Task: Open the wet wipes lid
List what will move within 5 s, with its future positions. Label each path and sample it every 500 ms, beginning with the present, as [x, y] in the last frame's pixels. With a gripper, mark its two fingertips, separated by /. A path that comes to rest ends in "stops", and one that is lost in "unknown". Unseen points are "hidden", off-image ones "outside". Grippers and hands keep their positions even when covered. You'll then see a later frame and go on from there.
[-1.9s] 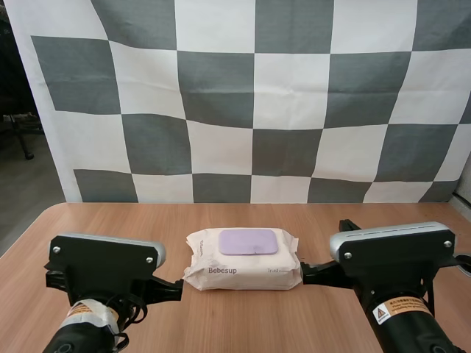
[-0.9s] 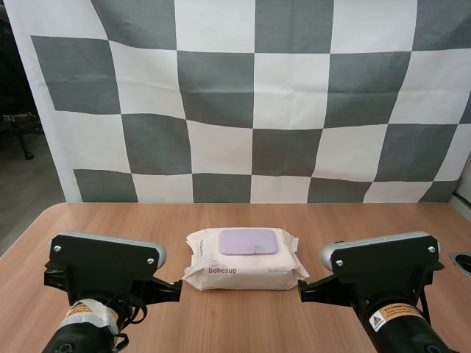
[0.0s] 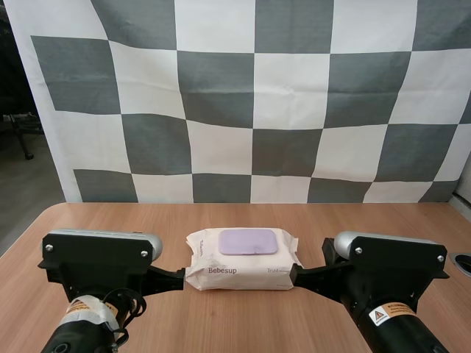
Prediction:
robot's left gripper: [139, 239]/[139, 239] [129, 196]/[129, 196] [22, 41]/[22, 41] outside outside [84, 105]/[84, 105] [134, 215]/[134, 215] [129, 223]/[129, 223] [108, 219]/[108, 219] [167, 224]/[167, 224] [179, 249]/[179, 249]
robot's right gripper: [331, 246]/[331, 246] [360, 200]/[360, 200] [424, 132]/[424, 132] outside outside [381, 70]/[381, 70] [391, 105]/[391, 105] [382, 120]/[382, 120] stops

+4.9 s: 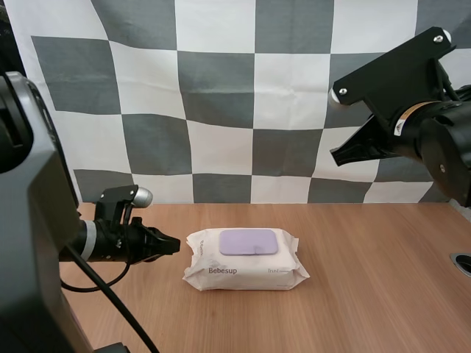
robot's left gripper: [178, 247]/[178, 247] [174, 258]/[188, 261] [182, 259]/[200, 265] [195, 267]/[213, 279] [192, 258]/[211, 268] [197, 272]/[215, 280] [205, 275]/[209, 277] [209, 277]/[210, 278] [210, 280]/[210, 280] stops
robot's right gripper: [382, 120]/[382, 120] [379, 121]/[379, 121] [378, 121]/[378, 121] [377, 121]/[377, 121] [377, 122]/[377, 122] [377, 122]/[377, 122] [377, 125]/[377, 125] [325, 187]/[325, 187] [275, 297]/[281, 285] [276, 272]/[283, 250] [264, 275]/[270, 252]

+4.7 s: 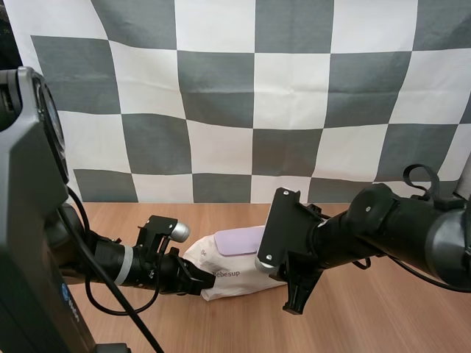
robot's right gripper: [276, 277]/[282, 253] [255, 272]/[262, 248] [250, 263]/[257, 240] [253, 261]/[260, 242] [250, 266]/[256, 247] [250, 262]/[257, 243] [252, 258]/[257, 244] [254, 255]/[258, 243] [257, 247]/[260, 241] [255, 243]/[255, 242] [253, 257]/[256, 248]

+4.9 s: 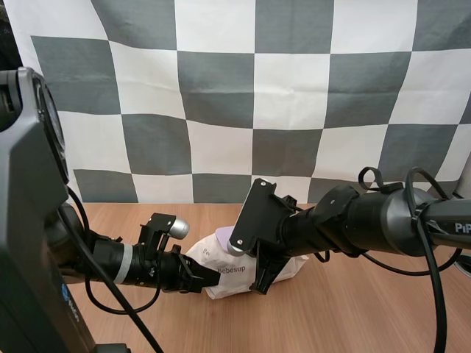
wet wipes pack: [247, 258] [244, 258] [241, 257] [238, 257] [236, 256] [234, 258] [233, 264] [234, 270] [235, 273] [236, 269] [236, 252]
purple wipes lid: [245, 238] [241, 236] [237, 234] [233, 232] [230, 232] [224, 231] [220, 227] [217, 222] [212, 225] [218, 226] [238, 210]
robot's left gripper: [217, 278]/[218, 279] [217, 281]/[218, 281] [218, 282]/[218, 282] [218, 282]/[218, 282] [218, 282]/[218, 282] [218, 284]/[219, 285] [218, 294]/[218, 294] [216, 300]/[216, 300] [214, 310]/[214, 310] [212, 302]/[213, 303] [196, 223]/[216, 244]
robot's right gripper: [251, 253]/[255, 243] [258, 266]/[261, 257] [245, 258]/[250, 245] [249, 248]/[254, 237] [252, 242]/[252, 241] [241, 226]/[241, 225] [229, 214]/[229, 214] [227, 213]/[227, 212] [225, 217]/[225, 217] [235, 207]/[236, 207] [261, 170]/[291, 152]

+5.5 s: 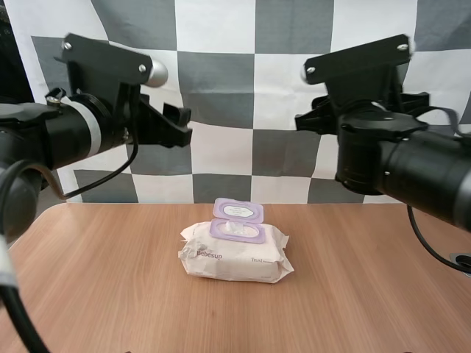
robot's left gripper: [148, 100]/[188, 114] [156, 93]/[199, 94] [173, 88]/[219, 99] [177, 30]/[246, 58] [180, 106]/[241, 145] [118, 199]/[169, 202] [83, 216]/[135, 210] [101, 226]/[150, 222] [103, 228]/[151, 225] [108, 246]/[155, 239] [114, 251]/[160, 249]
robot's right gripper: [333, 103]/[381, 93] [449, 63]/outside [412, 35]/outside [423, 102]/outside [419, 204]/outside [426, 216]/outside [415, 228]/outside [339, 211]/[390, 213] [321, 210]/[370, 208] [324, 210]/[374, 209] [366, 206]/[419, 200]

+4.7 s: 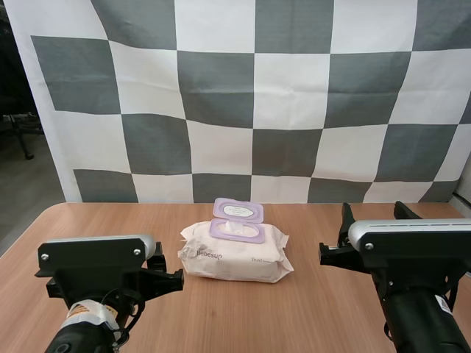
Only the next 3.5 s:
robot's left gripper: [114, 251]/[160, 249] [114, 251]/[160, 249] [114, 251]/[160, 249] [114, 251]/[160, 249] [111, 250]/[158, 249] [134, 249]/[134, 249] stops
robot's right gripper: [348, 211]/[401, 210] [379, 199]/[422, 194] [333, 210]/[369, 200] [311, 258]/[340, 244] [325, 252]/[333, 251] [329, 252]/[329, 252] stops

